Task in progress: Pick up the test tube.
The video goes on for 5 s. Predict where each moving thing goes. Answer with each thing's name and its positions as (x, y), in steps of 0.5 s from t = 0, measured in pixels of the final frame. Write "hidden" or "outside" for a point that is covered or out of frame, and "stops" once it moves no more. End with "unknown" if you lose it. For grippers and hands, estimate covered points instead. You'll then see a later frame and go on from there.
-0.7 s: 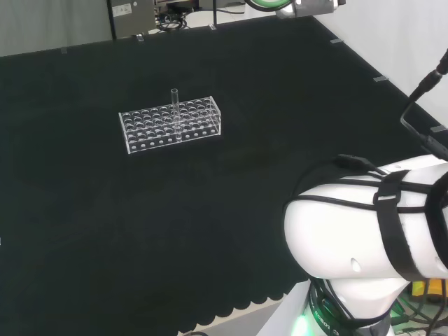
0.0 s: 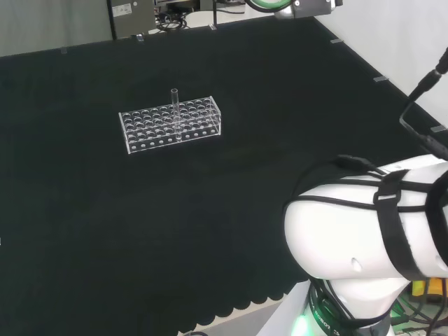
robot's hand: outside outside outside (180, 16) (173, 41) (174, 68) (174, 86) (172, 97) (170, 100) (169, 99) (163, 101)

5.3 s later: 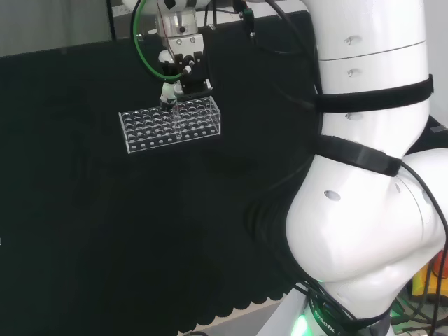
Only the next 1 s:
clear glass test tube: (176, 113) (176, 104) (176, 91)
robot's hand: (162, 98) (163, 92) (163, 79)

